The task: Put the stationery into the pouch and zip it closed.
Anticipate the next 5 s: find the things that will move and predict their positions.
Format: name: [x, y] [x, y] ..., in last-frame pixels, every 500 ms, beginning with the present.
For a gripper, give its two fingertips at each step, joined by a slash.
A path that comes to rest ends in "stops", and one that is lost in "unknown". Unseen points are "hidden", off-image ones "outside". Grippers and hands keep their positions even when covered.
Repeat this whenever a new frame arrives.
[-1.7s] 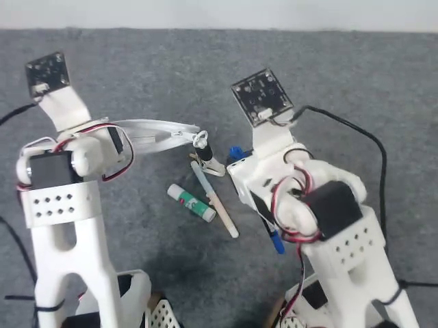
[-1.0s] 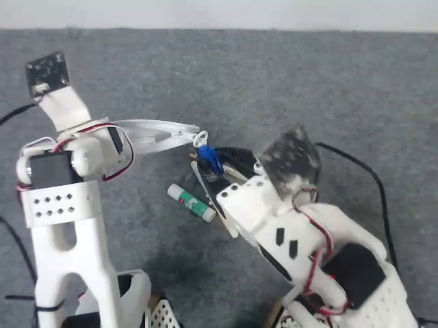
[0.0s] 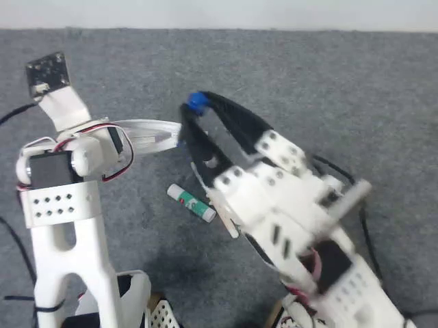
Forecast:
translucent white zipper pouch: [149, 137] [149, 137] [149, 138] [151, 141] [147, 139] [127, 138] [108, 137] [92, 137] [89, 136] stops
blue and black marker: [190, 123] [171, 117] [156, 139] [156, 151] [147, 145] [126, 144] [106, 144] [90, 143] [87, 143] stops
left gripper: [109, 148]/[112, 142] [109, 148]/[112, 142] [110, 148]/[112, 142] [110, 148]/[112, 143] [107, 149]/[108, 143] [88, 150]/[90, 145] [70, 152]/[71, 146] [54, 153]/[55, 148] stops
right gripper: [185, 107]/[203, 94] [160, 99]/[176, 89] [139, 136]/[151, 124] [142, 156]/[153, 143] [157, 155]/[173, 132] [172, 161]/[187, 142] [188, 166]/[202, 151] [198, 175]/[212, 162] [188, 196]/[202, 182] [185, 205]/[197, 193] [200, 199]/[211, 189]

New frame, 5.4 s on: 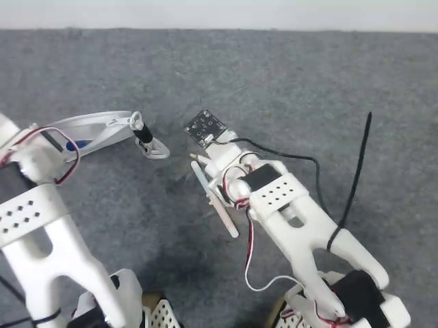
translucent white zipper pouch: [88, 135] [88, 135] [88, 135] [88, 135] [121, 131] [141, 136] [154, 139] [158, 140] stops
blue and black marker: [86, 143] [86, 143] [86, 143] [86, 143] [121, 136] [140, 141] [152, 145] stops
green and white glue stick: hidden [236, 200] [240, 202] [240, 204] [235, 192] [233, 187] hidden hidden [242, 154] [233, 155] [219, 151]
left gripper: [51, 152]/[52, 147] [51, 152]/[52, 147] [51, 152]/[52, 147] [51, 152]/[52, 147] [83, 145]/[85, 139] [103, 149]/[104, 144] [116, 152]/[118, 146] [119, 152]/[121, 147] stops
right gripper: [219, 191]/[231, 182] [223, 195]/[235, 186] [224, 196]/[236, 187] [224, 195]/[236, 187] [222, 184]/[234, 176] [220, 177]/[234, 170] [223, 171]/[238, 164] [227, 162]/[244, 154] [228, 152]/[248, 144] [219, 152]/[241, 145] [205, 149]/[226, 138]

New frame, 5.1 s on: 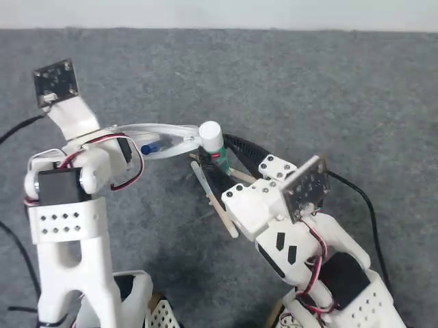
translucent white zipper pouch: [158, 141] [159, 142] [160, 142] [160, 143] [161, 144] [161, 145] [142, 144] [122, 143] [104, 141] stops
blue and black marker: [155, 146] [155, 147] [155, 148] [155, 149] [151, 149] [148, 150] [133, 147] [118, 146] [102, 146] stops
green and white glue stick: [216, 150] [197, 147] [179, 144] [164, 141] hidden hidden hidden hidden hidden hidden hidden
left gripper: [120, 152]/[122, 147] [120, 153]/[122, 148] [121, 154]/[123, 148] [121, 154]/[123, 149] [122, 154]/[124, 149] [122, 154]/[124, 149] [103, 154]/[104, 149] [84, 154]/[85, 149] [68, 155]/[68, 150] stops
right gripper: [202, 149]/[223, 137] [183, 147]/[203, 133] [164, 145]/[183, 129] [150, 144]/[167, 127] [153, 151]/[169, 131] [157, 157]/[172, 135] [185, 153]/[204, 139] [206, 155]/[228, 146] [199, 177]/[217, 167] [197, 191]/[213, 182] [199, 190]/[208, 185]

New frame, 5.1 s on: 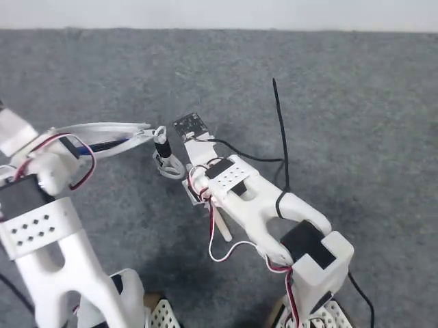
translucent white zipper pouch: [104, 141] [104, 141] [111, 139] [127, 139] [136, 138] [146, 137] stops
blue and black marker: [102, 146] [102, 146] [107, 145] [122, 142] [131, 141] [142, 139] stops
pastel blue and peach pen: [209, 202] [219, 192] [224, 174] [228, 162] [229, 152] [222, 145] [202, 144] [181, 142] [166, 125] [159, 138] [168, 150]
left gripper: [68, 155]/[68, 150] [68, 155]/[68, 150] [74, 154]/[75, 148] [89, 151]/[91, 146] [98, 150]/[100, 145] [108, 149]/[111, 143] stops
right gripper: [199, 190]/[207, 186] [209, 175]/[218, 172] [214, 156]/[223, 153] [216, 144]/[228, 140] [218, 134]/[231, 130] [214, 129]/[227, 125] [194, 133]/[210, 126] [174, 136]/[192, 126] [156, 122]/[172, 112] [145, 130]/[157, 121] [155, 144]/[167, 133]

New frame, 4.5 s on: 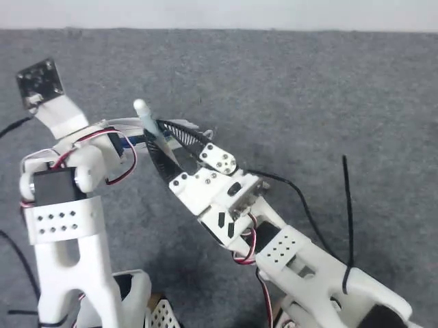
pastel blue and peach pen: [159, 138] [168, 150] [171, 142] [168, 120] [168, 122] [166, 134] [163, 146] [163, 147] [164, 146] stops
right gripper: [145, 130]/[157, 121] [155, 144]/[167, 133] [157, 136]/[170, 126] [154, 115]/[170, 105] [155, 113]/[168, 105] [152, 134]/[167, 118] [149, 155]/[166, 131] [150, 156]/[158, 145] [156, 160]/[167, 146] [161, 163]/[175, 147] [159, 157]/[163, 153]

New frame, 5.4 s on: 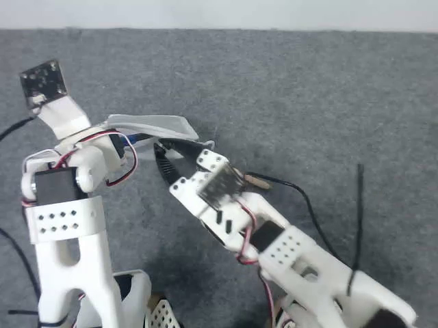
translucent white zipper pouch: [149, 137] [143, 137] [132, 138] [120, 139] [109, 140] stops
blue and black marker: [140, 138] [149, 143] [141, 143] [128, 143] [118, 143] stops
pastel blue and peach pen: [164, 144] [161, 145] [151, 144] [138, 143] [128, 143] stops
beige pen: [230, 171] [230, 171] hidden hidden [230, 171] [230, 171] hidden [224, 175] [224, 177] stops
left gripper: [111, 150]/[113, 144] [106, 151]/[108, 145] [95, 152]/[97, 146] [83, 153]/[85, 147] [73, 154]/[74, 149] stops
right gripper: [155, 143]/[159, 139] [176, 143]/[182, 139] [187, 143]/[194, 138] [195, 142]/[203, 137] [198, 154]/[211, 144] [199, 167]/[214, 154] [201, 169]/[214, 156] [207, 167]/[216, 157] [208, 168]/[216, 160] stops

